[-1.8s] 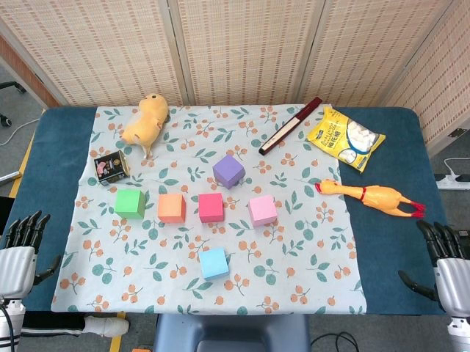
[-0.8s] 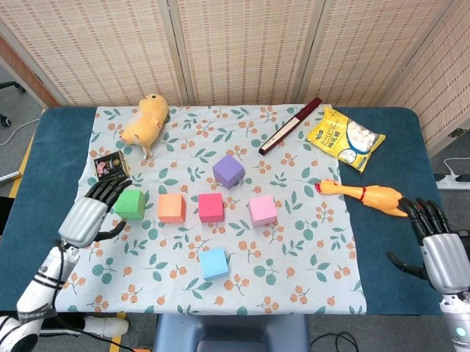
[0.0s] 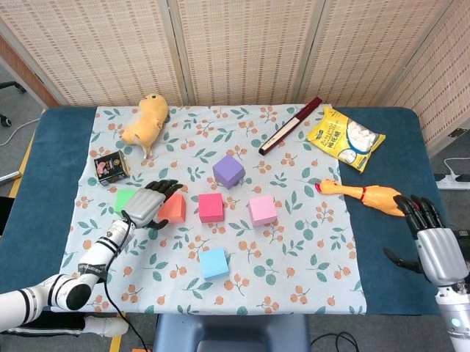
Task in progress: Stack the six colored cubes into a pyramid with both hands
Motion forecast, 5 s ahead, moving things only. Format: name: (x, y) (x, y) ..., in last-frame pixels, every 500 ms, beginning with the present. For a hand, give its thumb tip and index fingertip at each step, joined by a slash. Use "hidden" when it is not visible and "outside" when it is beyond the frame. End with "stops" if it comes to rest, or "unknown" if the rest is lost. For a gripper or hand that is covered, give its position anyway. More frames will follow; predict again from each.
orange cube: (172, 208) (172, 208) (172, 208) (174, 208) (181, 208) (186, 207) stops
left robot hand: (168, 221)/(182, 185) (170, 221)/(184, 186) (172, 221)/(184, 186) (174, 219)/(185, 186) (181, 219)/(193, 186) (187, 218)/(200, 185) (190, 218)/(203, 185) (191, 218)/(204, 185) (191, 217)/(204, 184) (191, 218)/(204, 184) (185, 218)/(198, 184)
right robot hand: (384, 249)/(394, 197) (384, 249)/(394, 198) (383, 249)/(392, 198) (382, 250)/(392, 198) (385, 251)/(396, 199) (389, 252)/(401, 200) (391, 253)/(404, 201) (392, 253)/(406, 202) (394, 253)/(409, 202) (395, 254)/(410, 202) (391, 248)/(404, 196)

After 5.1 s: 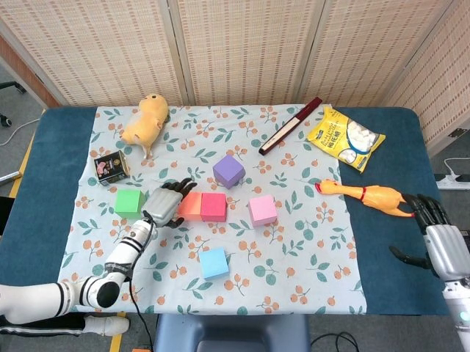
pink cube: (262, 210) (262, 210) (262, 210) (262, 210) (256, 208) (246, 207) (239, 208) (237, 208) stops
left robot hand: (184, 219)/(196, 183) (145, 222)/(154, 183) (141, 225)/(148, 184) (139, 225)/(145, 185) (140, 225)/(146, 184) stops
right robot hand: (390, 247)/(402, 195) (314, 229)/(299, 182) (284, 223)/(268, 185) (270, 220)/(257, 190) (261, 219)/(253, 191) (250, 218)/(244, 190) (243, 219)/(238, 192) (241, 218)/(236, 191) (239, 218)/(234, 191) stops

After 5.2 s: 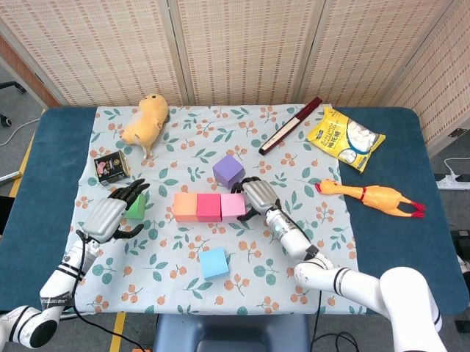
left robot hand: (143, 224)/(150, 184) (144, 224)/(150, 185) (144, 224)/(150, 185) (144, 224)/(151, 185) (144, 225)/(151, 185) (144, 226)/(151, 186) (145, 227)/(152, 187) (145, 227)/(152, 187) (142, 226)/(148, 186) (132, 222)/(137, 185) (128, 219)/(133, 184)
right robot hand: (237, 218)/(232, 191) (236, 217)/(231, 191) (235, 217)/(229, 191) (234, 218)/(228, 191) (233, 218)/(225, 180) (245, 222)/(236, 179) (252, 227)/(242, 184) (247, 232)/(236, 189) (246, 231)/(237, 187) (282, 220)/(277, 169) (310, 220)/(309, 166)

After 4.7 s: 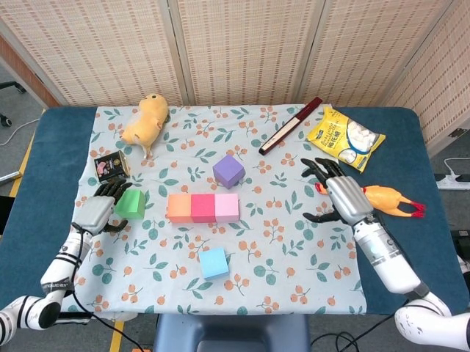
green cube: (130, 204) (130, 204) (130, 196) (167, 188) (177, 196) (183, 201) (184, 201) (186, 200) (191, 201) stops
left robot hand: (127, 221)/(132, 184) (128, 219)/(134, 183) (130, 207)/(134, 180) (165, 200)/(173, 166) (176, 208)/(185, 171) (183, 213)/(195, 175) (185, 213)/(199, 178) (189, 212)/(201, 180) (194, 212)/(206, 180) stops
right robot hand: (303, 214)/(301, 160) (315, 224)/(314, 170) (325, 225)/(327, 171) (334, 227)/(339, 172) (339, 226)/(344, 171) (342, 225)/(348, 171) (342, 225)/(349, 171) (344, 225)/(351, 170) (347, 225)/(355, 170) stops

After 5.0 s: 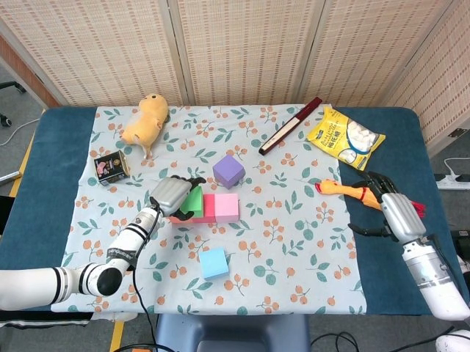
left robot hand: (193, 213)/(206, 181) (192, 211)/(206, 179) (193, 212)/(206, 180) (192, 211)/(206, 180) (192, 210)/(206, 178) (193, 211)/(207, 174) (187, 211)/(201, 174) (162, 204)/(169, 164) (123, 202)/(121, 160) (104, 210)/(100, 167) (104, 217)/(104, 173)
right robot hand: (348, 225)/(357, 171) (349, 224)/(358, 171) (348, 225)/(358, 171) (348, 224)/(358, 171) (348, 225)/(358, 171) (349, 225)/(358, 171) (349, 223)/(358, 170) (335, 216)/(337, 167) (288, 200)/(280, 160) (241, 187)/(235, 155) (236, 184)/(233, 155)

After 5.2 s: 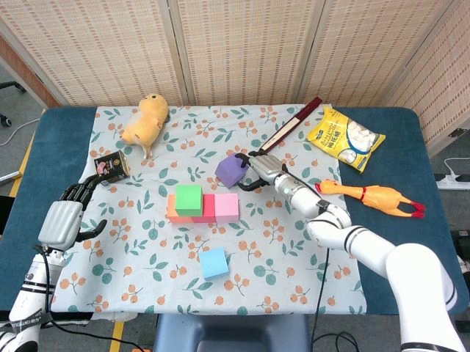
purple cube: (231, 170) (252, 188) (252, 183) (252, 183) (252, 182) (253, 178) (249, 184) (232, 193) (223, 197) (218, 199) (215, 199)
left robot hand: (105, 221)/(107, 176) (109, 224)/(107, 180) (104, 226)/(100, 183) (104, 226)/(100, 183) (104, 227)/(101, 183) (103, 227)/(100, 183) (107, 228)/(106, 185) (111, 231)/(111, 188) (113, 233)/(113, 190) stops
right robot hand: (238, 183)/(235, 155) (284, 187)/(282, 155) (267, 194)/(261, 153) (261, 195)/(248, 158) (257, 196)/(246, 166) (258, 190)/(249, 162) (257, 197)/(243, 165) (239, 205)/(224, 174) (229, 210)/(214, 179) (224, 210)/(210, 180) (221, 211)/(207, 181)

